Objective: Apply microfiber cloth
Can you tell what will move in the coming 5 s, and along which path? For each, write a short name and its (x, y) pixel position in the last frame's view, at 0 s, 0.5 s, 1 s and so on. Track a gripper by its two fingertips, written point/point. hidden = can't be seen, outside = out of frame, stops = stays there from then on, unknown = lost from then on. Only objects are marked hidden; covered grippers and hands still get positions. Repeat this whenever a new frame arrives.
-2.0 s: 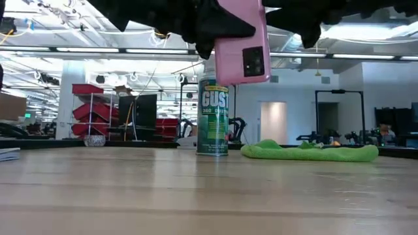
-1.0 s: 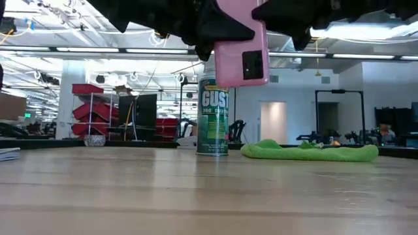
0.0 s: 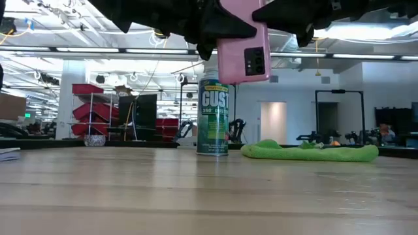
pink smartphone: (242, 33) (242, 33) (243, 34) (245, 35) (246, 35) (245, 31) (230, 18) (201, 19) (172, 26) (145, 45) (138, 61)
left gripper: (257, 31)/(252, 35) (257, 27)/(252, 32) (257, 24)/(252, 29) (257, 18)/(253, 24) (258, 13)/(253, 20) (255, 19)/(251, 24) (241, 6)/(236, 12) (209, 13)/(206, 18) (179, 23)/(177, 27) (154, 42)/(152, 45) (146, 57)/(144, 59)
right gripper: (251, 16)/(259, 20) (253, 17)/(259, 22) (254, 19)/(260, 23) (256, 20)/(262, 24) (257, 21)/(263, 25) (258, 17)/(263, 24) (259, 18)/(260, 30) (252, 40)/(253, 46) (246, 49)/(248, 52) (234, 33)/(236, 36) (228, 25)/(230, 28)

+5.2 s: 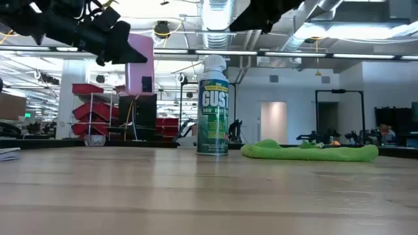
pink smartphone: (140, 65) (147, 82) (149, 82) (148, 80) (148, 78) (148, 78) (148, 78) (148, 79) (147, 80) (148, 81) (154, 80)
left gripper: (148, 60)/(146, 62) (155, 77)/(153, 78) (157, 77)/(155, 78) (157, 75)/(155, 76) (156, 73)/(154, 74) (156, 72)/(154, 74) (156, 73)/(154, 75) (155, 73)/(153, 75) (155, 75)/(153, 77) (157, 76)/(155, 78) (162, 76)/(159, 77)
right gripper: (229, 27)/(231, 30) (215, 43)/(217, 45) (209, 51)/(211, 52) (207, 52)/(209, 53) (205, 51)/(207, 53) (203, 52)/(206, 53) (202, 53)/(204, 54) (201, 54)/(203, 55) (207, 53)/(209, 55) (205, 57)/(208, 59) (205, 57)/(208, 59)

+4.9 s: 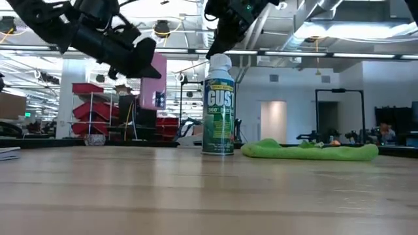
green air duster can: (219, 106) (219, 106) (220, 106) (220, 106) (221, 106) (222, 106) (224, 105) stops
right gripper: (205, 57)/(208, 59) (205, 57)/(208, 59) (206, 58)/(209, 59) (206, 58)/(209, 59) (206, 58)/(210, 59) (207, 58)/(211, 59) (209, 57)/(212, 59) (207, 59)/(211, 60) (205, 60)/(209, 62) (200, 57)/(203, 59) (212, 45)/(215, 47)

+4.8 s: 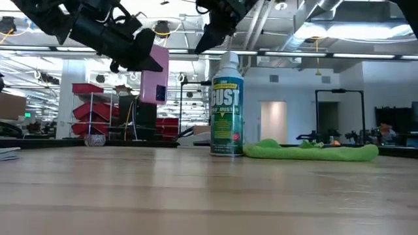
pink smartphone: (155, 74) (155, 73) (154, 73) (153, 65) (152, 60) (154, 63) (152, 64) (146, 64) (143, 63) (142, 64) (140, 46)
green microfiber cloth: (309, 152) (309, 152) (309, 152) (309, 152) (309, 152) (309, 152) (309, 152) (309, 152) (309, 152) (298, 151) (319, 141)
left gripper: (163, 69)/(160, 71) (163, 69)/(160, 71) (163, 69)/(159, 71) (162, 61)/(159, 63) (161, 56)/(158, 59) (163, 59)/(160, 61) (161, 61)/(158, 63) (156, 60)/(153, 63) (154, 59)/(151, 62) (152, 60)/(150, 63) (151, 40)/(149, 44)
right gripper: (195, 52)/(197, 54) (238, 35)/(241, 37) (282, 17)/(285, 19) (308, 37)/(311, 39) (313, 71)/(315, 74) (314, 78)/(316, 81) (309, 95)/(311, 98) (299, 128)/(303, 130) (302, 152)/(296, 148) (287, 155)/(281, 152) (298, 134)/(293, 131)

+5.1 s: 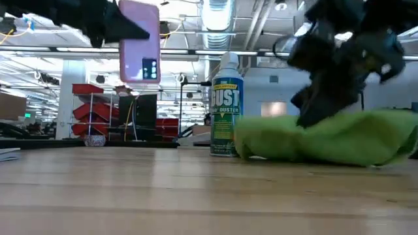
pink smartphone: (140, 42) (144, 33) (149, 27) (147, 24) (147, 24) (147, 25) (148, 26) (148, 29) (149, 31) (146, 23) (140, 17)
green microfiber cloth: (325, 138) (226, 77) (180, 50) (137, 60) (139, 53) (153, 39) (162, 27) (167, 15) (173, 2) (184, 3) (185, 21)
left gripper: (150, 35)/(148, 39) (154, 24)/(152, 28) (159, 16)/(157, 20) (158, 11)/(155, 16) (157, 11)/(155, 17) (157, 13)/(154, 18) (157, 14)/(155, 20) (158, 17)/(155, 22) (159, 19)/(156, 24) (156, 10)/(153, 15) (149, 5)/(147, 10)
right gripper: (301, 129)/(297, 125) (230, 48)/(231, 50) (174, 20)/(176, 23) (146, 31)/(148, 34) (145, 22)/(147, 24) (149, 6)/(151, 8) outside outside outside (180, 0)/(182, 0) (196, 4)/(198, 6)

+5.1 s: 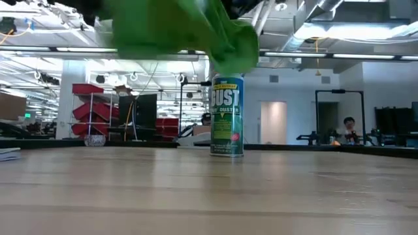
pink smartphone: (138, 16) (130, 25) (131, 29) (129, 36) (128, 37) (133, 39) (145, 42) (157, 45) (179, 53) (187, 56) (185, 54)
green microfiber cloth: (184, 26) (242, 85) (319, 89) (325, 131) (327, 147) (324, 148) (324, 152) (325, 156) stops
left gripper: (148, 5)/(145, 10) (140, 17)/(138, 22) (140, 22)/(138, 26) (139, 30)/(137, 34) (139, 31)/(137, 35) (143, 33)/(141, 37) (156, 37)/(153, 41) (168, 40)/(165, 44) (190, 52)/(186, 56) (197, 59)/(193, 62) (194, 57)/(191, 60)
right gripper: (201, 5)/(203, 8) (228, 45)/(231, 48) (298, 53)/(302, 56) (302, 104)/(306, 108) (309, 136)/(308, 136) (301, 128)/(293, 126) (288, 106)/(280, 114) (274, 85)/(267, 102) (261, 52)/(253, 77) (248, 35)/(238, 66) (231, 23)/(216, 63)

